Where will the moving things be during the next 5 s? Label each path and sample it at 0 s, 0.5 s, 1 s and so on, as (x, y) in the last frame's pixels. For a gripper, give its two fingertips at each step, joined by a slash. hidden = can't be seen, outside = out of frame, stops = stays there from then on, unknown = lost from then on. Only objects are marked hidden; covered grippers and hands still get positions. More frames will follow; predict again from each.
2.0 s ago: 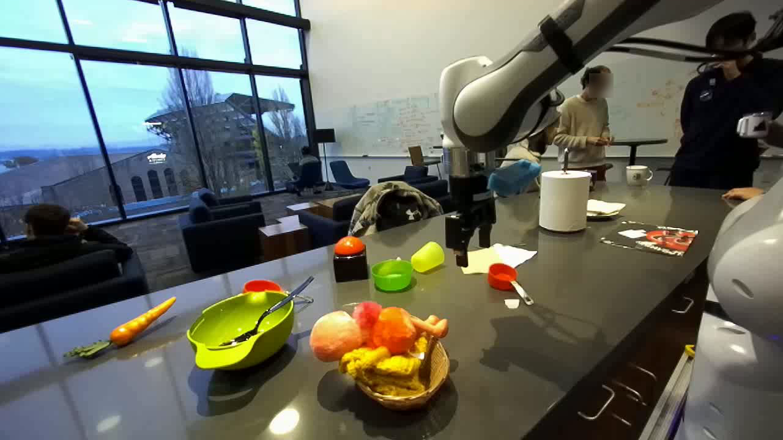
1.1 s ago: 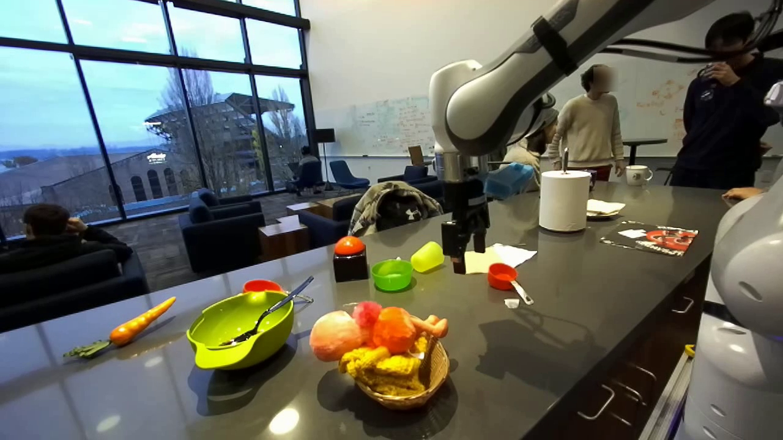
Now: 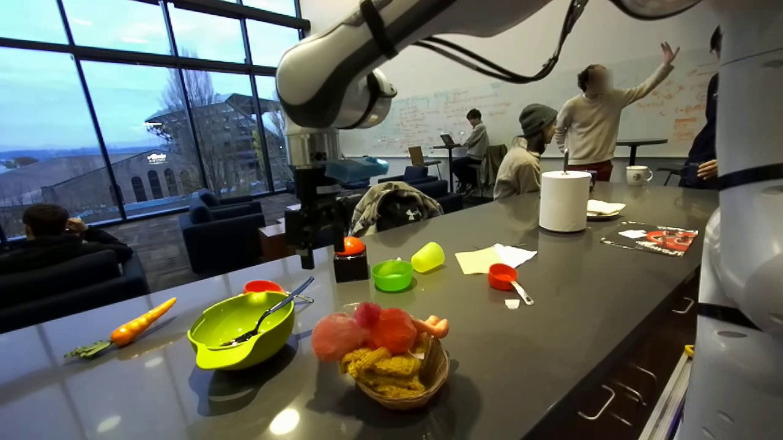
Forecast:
gripper: (340, 251)/(311, 266) (326, 251)/(293, 265) (324, 265)/(291, 279) (315, 307)/(274, 328) (330, 340)/(284, 369) (363, 368)/(323, 402) (383, 355)/(349, 393) (417, 316)/(390, 355) (393, 309)/(362, 344) (374, 322)/(339, 355) (366, 328)/(331, 361)

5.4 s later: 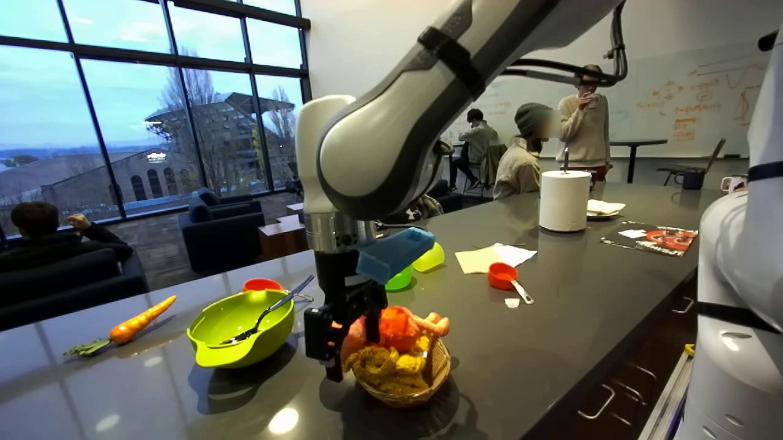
yellow knitted cloth: (389, 369) (390, 369) (391, 370) (393, 370) (395, 370) (390, 373) (382, 375) (373, 370) (365, 364) (342, 352) (333, 345)
pink and orange plush toy: (374, 332) (376, 332) (376, 332) (376, 332) (376, 332) (378, 334) (382, 335) (380, 329) (379, 323) (382, 315) (393, 326)
wicker basket: (401, 372) (401, 372) (401, 372) (402, 372) (404, 372) (398, 374) (389, 375) (382, 380) (374, 385) (357, 385) (355, 386)
gripper: (372, 343)/(338, 377) (375, 351)/(342, 386) (372, 353)/(346, 392) (383, 360)/(361, 401) (383, 374)/(372, 397) (373, 379)/(372, 382) (354, 361)/(352, 364) (352, 341)/(349, 343) (341, 314)/(338, 315) (327, 290)/(324, 291) (332, 274)/(329, 275)

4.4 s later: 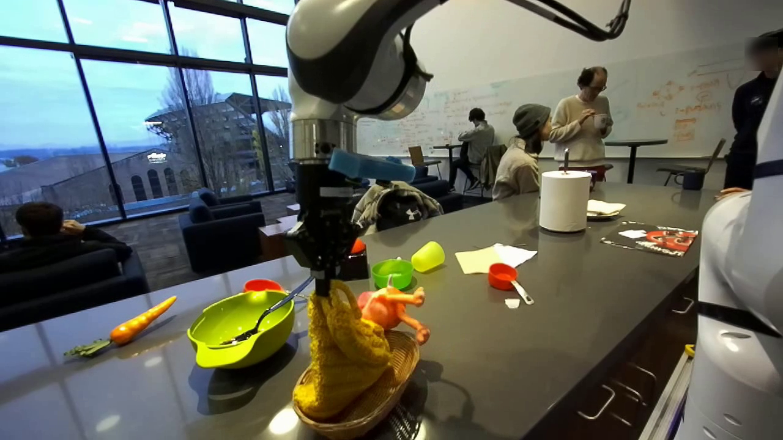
yellow knitted cloth: (344, 353) (335, 347) (328, 337) (376, 314) (416, 304) (443, 316) (470, 327) (486, 341) (475, 355) (471, 366) (469, 368)
pink and orange plush toy: (379, 312) (393, 326) stops
gripper: (328, 294)/(325, 295) (331, 276)/(327, 277) (342, 256)/(338, 258) (392, 239)/(388, 240) (456, 227)/(453, 227) (482, 227)/(479, 227) (491, 259)/(487, 259) (493, 281)/(489, 281) (451, 309)/(447, 309) (440, 353)/(426, 353) (436, 348)/(407, 350)

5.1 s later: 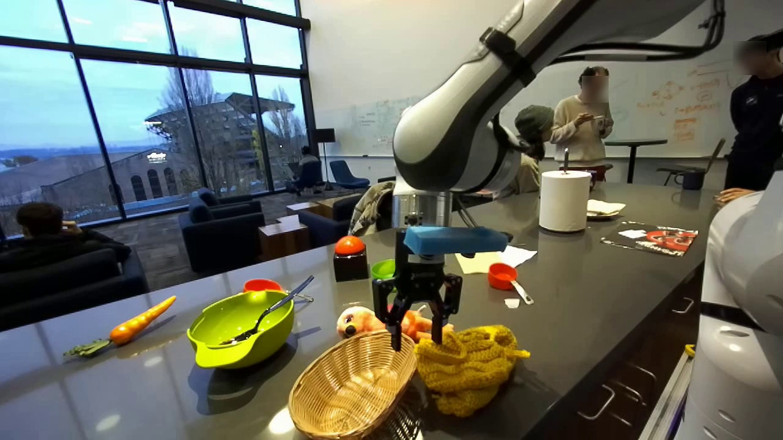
wicker basket: (354, 386) (354, 386) (354, 386) (372, 383) (370, 385) stops
gripper: (435, 344)/(399, 350) (442, 314)/(392, 334) (443, 334)/(394, 350) (474, 363)/(426, 380) (477, 362)/(429, 378) (458, 338)/(410, 354) (472, 340)/(423, 356) (484, 345)/(434, 359) (466, 342)/(417, 352) (462, 349)/(413, 356) (460, 346)/(411, 352)

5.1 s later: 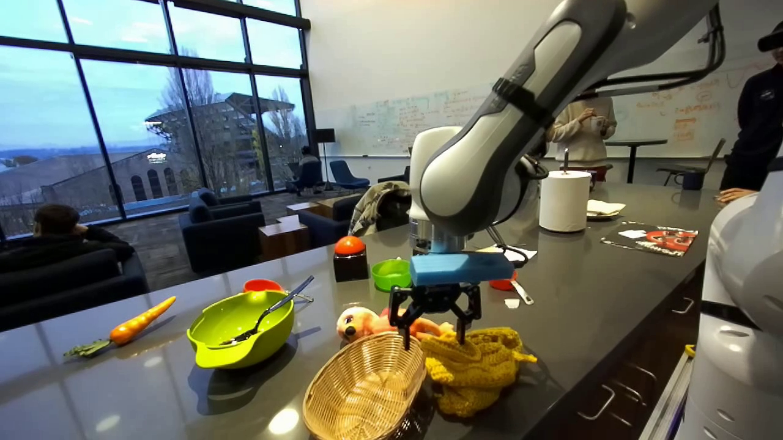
gripper: (458, 343)/(408, 348) (428, 320)/(377, 316) (425, 327)/(375, 315) (432, 340)/(381, 326) (449, 337)/(398, 328) (475, 352)/(423, 345) (486, 354)/(436, 347) (464, 353)/(435, 345) (435, 353)/(432, 352) (432, 366)/(430, 364) (437, 379)/(435, 378)

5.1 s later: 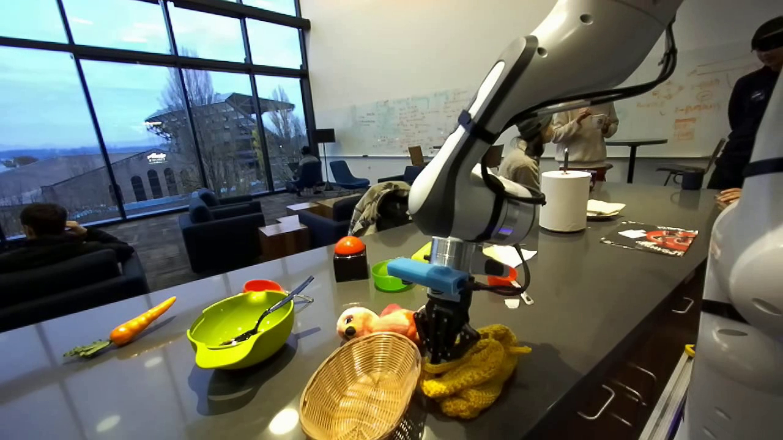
yellow knitted cloth: (471, 370) (477, 365) (484, 358) (485, 356) (483, 358) (481, 365) stops
gripper: (438, 380)/(435, 378) (444, 368)/(442, 367) (452, 358)/(449, 356) (453, 353)/(450, 352) (453, 360)/(436, 348) (455, 379)/(415, 359) (452, 355)/(410, 336) (477, 343)/(429, 329) (481, 348)/(432, 333) (469, 383)/(423, 363) (474, 408)/(429, 388)

